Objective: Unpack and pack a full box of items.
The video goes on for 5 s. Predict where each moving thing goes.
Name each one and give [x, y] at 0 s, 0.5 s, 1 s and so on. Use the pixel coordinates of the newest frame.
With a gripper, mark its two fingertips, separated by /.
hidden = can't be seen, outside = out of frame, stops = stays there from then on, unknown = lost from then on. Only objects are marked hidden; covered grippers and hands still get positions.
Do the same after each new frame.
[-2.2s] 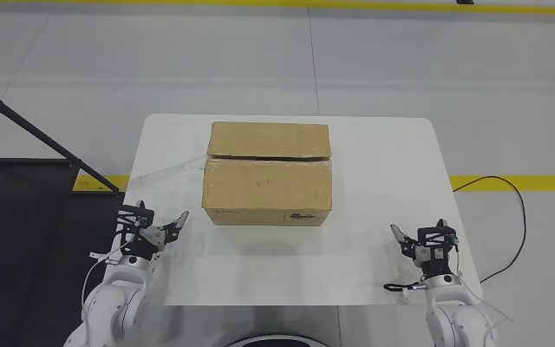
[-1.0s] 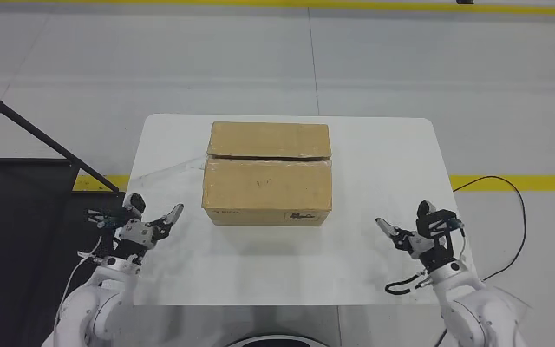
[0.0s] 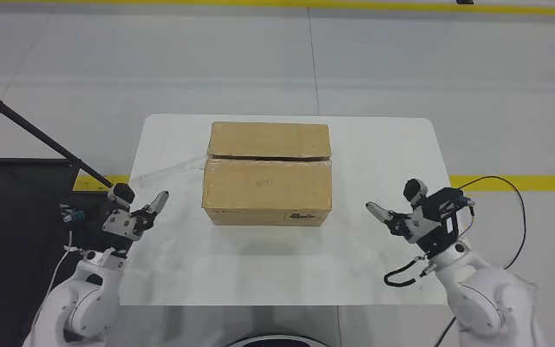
brown cardboard box: [268, 173] [268, 173] [268, 173] [268, 173] [268, 173] [268, 179] [267, 187] stops
robot's left gripper: [118, 186]/[167, 194] [120, 181]/[164, 187] [127, 180]/[169, 187] [134, 180]/[171, 187] [134, 180]/[171, 187] [136, 179]/[173, 188] [162, 189]/[200, 213] [176, 196]/[213, 226] stops
robot's right gripper: [364, 206]/[411, 181] [349, 184]/[365, 164] [348, 175]/[362, 162] [340, 171]/[340, 164] [336, 168]/[329, 163] [342, 201]/[319, 185] [315, 239]/[311, 214] [340, 202]/[316, 185] [339, 191]/[316, 181] [322, 151]/[311, 172] [322, 123]/[307, 148]

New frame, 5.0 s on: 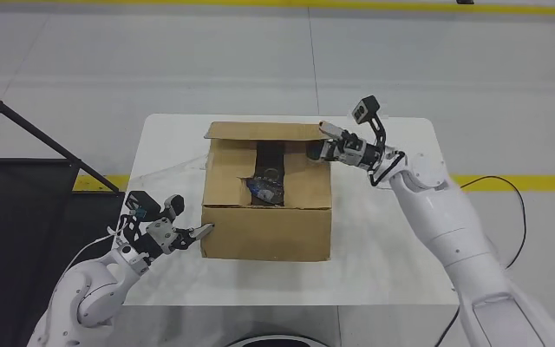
brown cardboard box: [267, 187] [269, 173] [269, 173] [269, 173] [269, 173] [269, 173] [269, 173] [269, 173] [267, 172] stops
robot's left gripper: [176, 196]/[213, 226] [176, 196]/[213, 226] [176, 198]/[211, 229] [180, 199]/[215, 233] [157, 189]/[195, 214] [159, 191]/[198, 215] [169, 188]/[209, 216] [171, 178]/[215, 200] [153, 175]/[199, 186] [127, 186]/[171, 188] [131, 190]/[173, 192]
robot's right gripper: [322, 123]/[307, 148] [334, 73]/[316, 102] [308, 78]/[315, 105] [303, 78]/[311, 105] [265, 120]/[275, 143] [242, 136]/[256, 159] [226, 119]/[237, 142] [199, 119]/[215, 141] [190, 135]/[205, 146] [217, 139]/[224, 139] [248, 143]/[249, 141]

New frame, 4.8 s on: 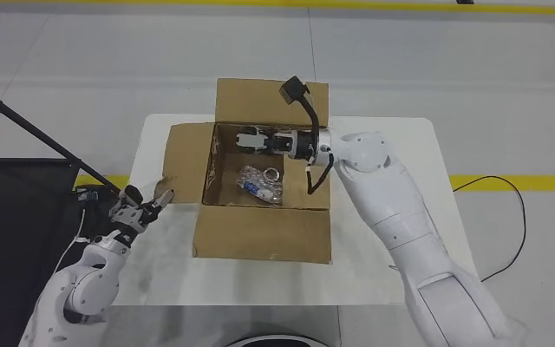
robot's left gripper: [129, 190]/[172, 191] [128, 188]/[170, 189] [113, 166]/[158, 175] [168, 148]/[216, 178] [230, 141]/[277, 171] [251, 158]/[292, 176] [272, 170]/[307, 170] [283, 175]/[314, 170] [286, 166]/[316, 161] [317, 159]/[355, 161] [337, 169]/[380, 172]
robot's right gripper: [239, 139]/[242, 139] [254, 142]/[254, 141] [262, 156]/[260, 147] [314, 205]/[303, 168] [343, 213]/[332, 177] [343, 213]/[332, 177] [343, 213]/[332, 177] [343, 213]/[332, 177] [343, 213]/[332, 177] [403, 217]/[388, 178] [441, 237]/[422, 198]

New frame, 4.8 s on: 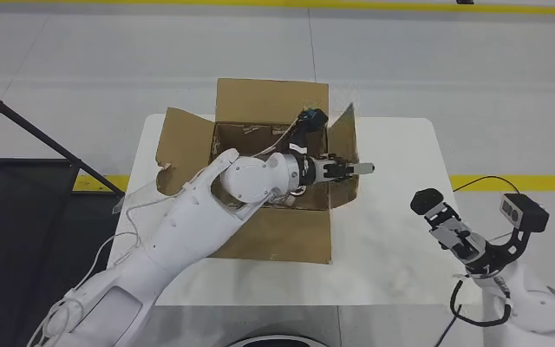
robot's left gripper: [333, 164]/[374, 168] [336, 170]/[380, 172] [330, 149]/[372, 150] [229, 128]/[253, 123] [133, 153]/[125, 142] [126, 159]/[116, 150] [134, 155]/[119, 141] stops
robot's right gripper: [435, 231]/[417, 191] [439, 238]/[420, 200] [421, 225]/[411, 185] [340, 188]/[356, 152] [261, 173]/[299, 145] [256, 173]/[294, 146] [254, 182]/[290, 149] [250, 196]/[282, 163] [253, 199]/[285, 167] [262, 191]/[276, 177] [262, 182]/[271, 173]

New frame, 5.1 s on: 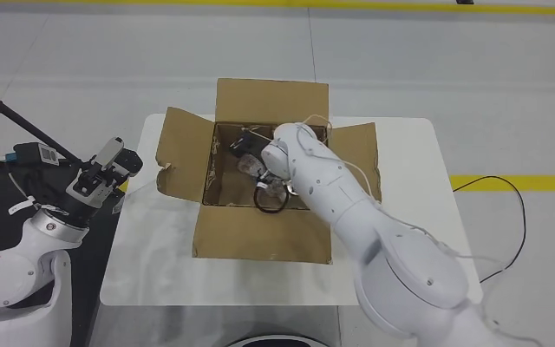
clear plastic bottle with blue label: [263, 177] [258, 171] [258, 164] [258, 156] [273, 147] [297, 137] [329, 126] [388, 111] [421, 127] [411, 162] [400, 181]
robot's right gripper: [260, 180]/[267, 173] [255, 174]/[262, 167] [253, 168]/[258, 161] [255, 158]/[260, 150] [252, 156]/[257, 148] [260, 145]/[262, 136] [324, 137]/[323, 126] [375, 118]/[378, 110] [418, 121]/[424, 121] [405, 163]/[410, 167] [396, 179]/[403, 183]

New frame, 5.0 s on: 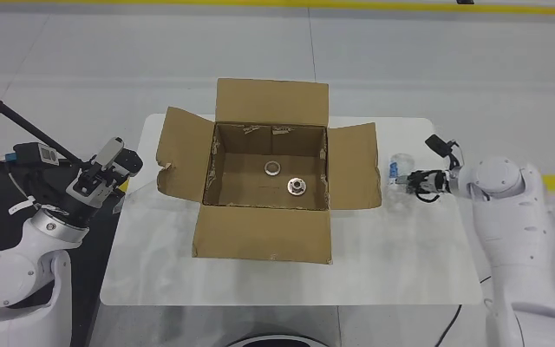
clear plastic bottle with blue label: [400, 181] [399, 185] [405, 187] [407, 187] stops
robot's right gripper: [396, 179]/[403, 183] [389, 174]/[414, 188] [381, 127]/[429, 128] [283, 156]/[326, 122] [261, 169]/[294, 142] [264, 167]/[280, 158] [267, 170]/[282, 162] [268, 170]/[282, 164] [263, 170]/[277, 163] [264, 166]/[279, 160] [269, 162]/[286, 157]

